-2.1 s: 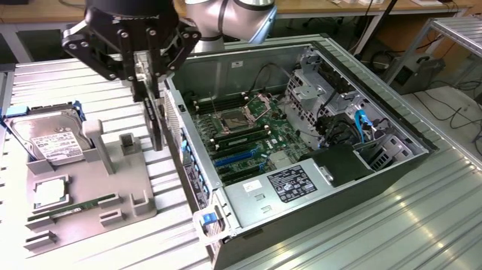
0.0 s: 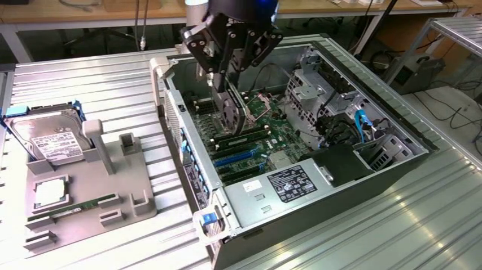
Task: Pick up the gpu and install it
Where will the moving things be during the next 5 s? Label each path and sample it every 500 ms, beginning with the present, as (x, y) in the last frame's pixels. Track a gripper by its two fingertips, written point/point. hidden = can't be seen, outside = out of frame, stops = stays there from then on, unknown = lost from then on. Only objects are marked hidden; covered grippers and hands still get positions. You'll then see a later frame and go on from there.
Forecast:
green graphics card with black fan: (224, 100) (236, 99) (249, 98) (262, 98) (270, 97) (270, 97) (270, 97) (269, 97) (268, 97) stops
gripper: (231, 88)/(221, 90) (246, 90)/(237, 92) (260, 91)/(251, 93) (271, 92)/(263, 94) (277, 93)/(269, 95) stops

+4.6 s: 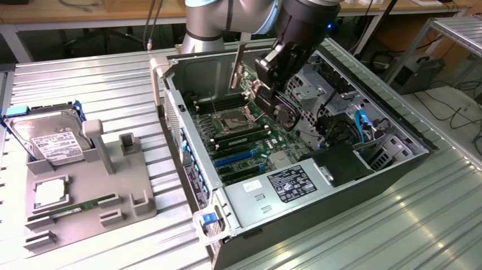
green graphics card with black fan: (266, 97) (264, 98) (263, 98) (263, 99) (262, 99) (261, 100) (261, 101) (260, 104) (260, 106) (259, 109) (258, 113)
gripper: (274, 94)/(269, 97) (273, 94)/(268, 98) (273, 95)/(268, 99) (272, 95)/(269, 101) (271, 96)/(269, 102) (270, 97)/(269, 103) (270, 98)/(269, 104) (269, 99)/(270, 105) (268, 101)/(270, 107) (268, 103)/(270, 109) (267, 105)/(270, 112)

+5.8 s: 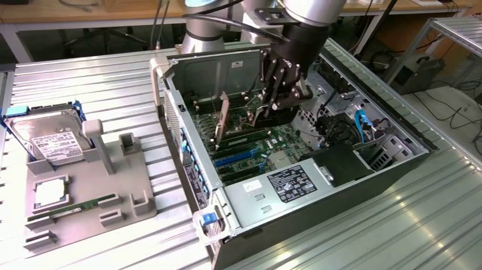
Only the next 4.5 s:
green graphics card with black fan: (257, 119) (253, 122) (249, 125) (246, 129) (242, 132) (240, 135) (239, 137) (237, 140) (236, 144) (236, 148)
gripper: (266, 110)/(270, 117) (260, 115)/(264, 121) (253, 119)/(257, 126) (250, 123)/(254, 129) (248, 127)/(252, 133) (246, 130)/(250, 136) (244, 131)/(248, 137) (243, 134)/(246, 140) (242, 137)/(246, 142) (240, 139)/(244, 145)

